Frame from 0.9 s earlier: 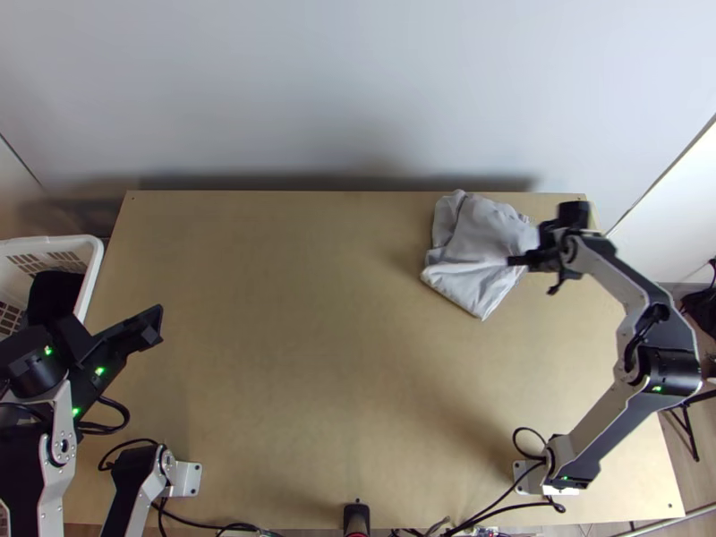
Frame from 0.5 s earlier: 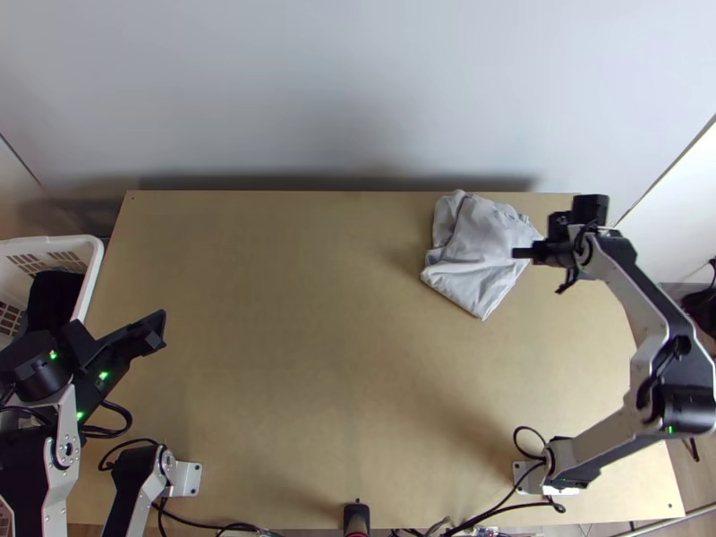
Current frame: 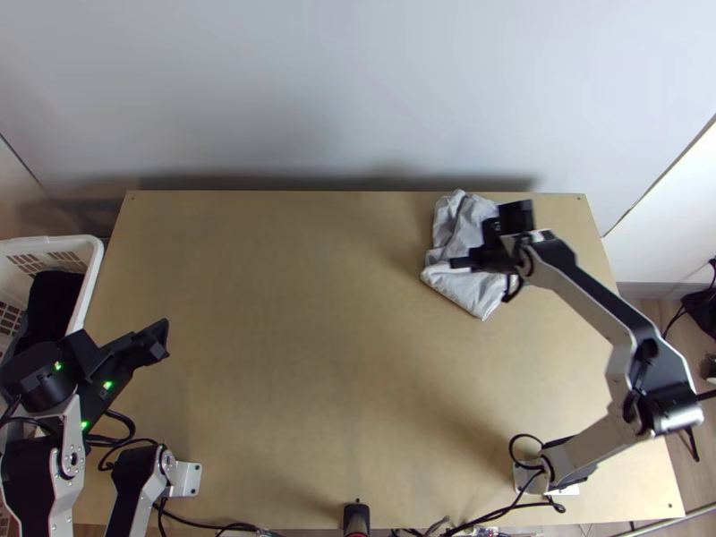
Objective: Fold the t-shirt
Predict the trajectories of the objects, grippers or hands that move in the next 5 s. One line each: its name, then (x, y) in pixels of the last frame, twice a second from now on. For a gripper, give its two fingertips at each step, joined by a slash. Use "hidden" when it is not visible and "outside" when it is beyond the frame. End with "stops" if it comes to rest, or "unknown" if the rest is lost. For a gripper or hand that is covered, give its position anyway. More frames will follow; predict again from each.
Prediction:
light grey t-shirt: (479, 251) (479, 251) (503, 246) (544, 251) (562, 254) stops
robot's left gripper: (136, 335)/(169, 321) (133, 340)/(167, 326) (129, 340)/(164, 326) (128, 339)/(163, 324) (129, 335)/(163, 320) (133, 327)/(166, 313) (139, 315)/(174, 304) (141, 302)/(176, 294) (132, 296)/(167, 293) (127, 307)/(163, 306) (153, 324)/(188, 322)
robot's right gripper: (468, 257)/(468, 257) (428, 261)/(428, 261) (474, 256)/(474, 256) (522, 263)/(522, 263) (543, 268)/(543, 268) (551, 261)/(551, 261) (527, 246)/(527, 246) (575, 259)/(575, 259) (596, 278)/(596, 278) (576, 302)/(576, 302) (531, 320)/(554, 318)

